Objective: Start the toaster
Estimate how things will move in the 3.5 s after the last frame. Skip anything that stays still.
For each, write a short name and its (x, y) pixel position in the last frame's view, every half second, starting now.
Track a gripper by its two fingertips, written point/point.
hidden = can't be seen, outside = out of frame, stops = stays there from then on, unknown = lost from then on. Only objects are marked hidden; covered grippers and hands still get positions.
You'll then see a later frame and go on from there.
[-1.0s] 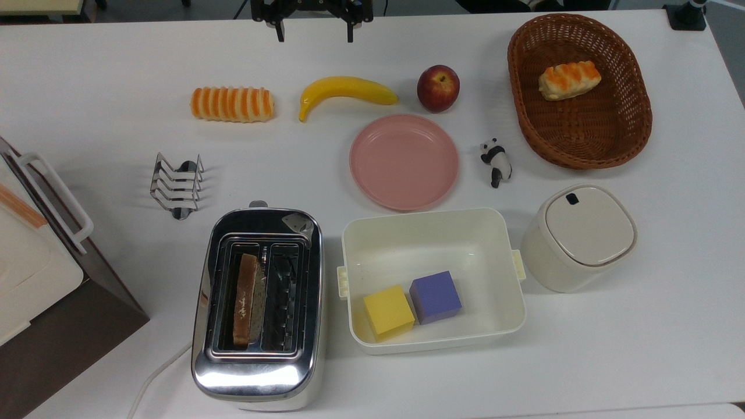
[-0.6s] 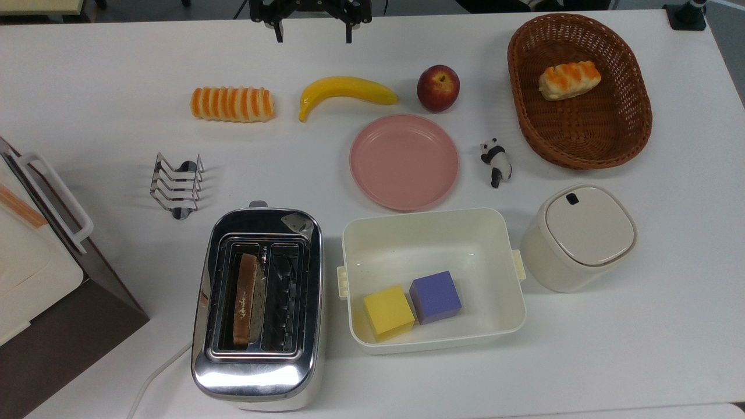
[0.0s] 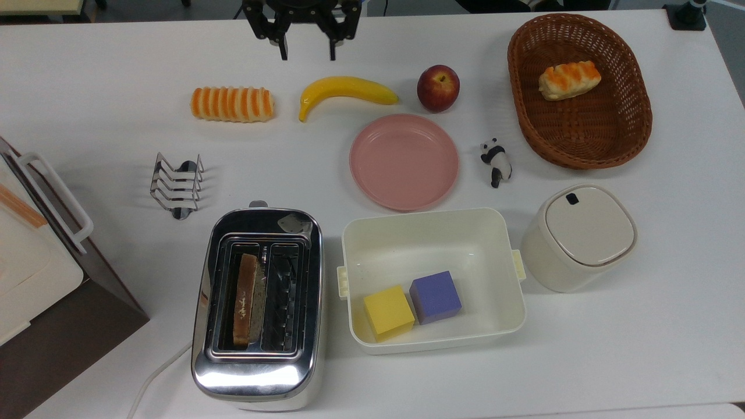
gripper: (287, 55)/(332, 56) (269, 120)/(269, 120) (246, 183)/(247, 183) (257, 211)/(257, 211) (256, 222)/(256, 222) (269, 133)/(270, 133) (278, 61)/(308, 59) (268, 48)/(330, 48)

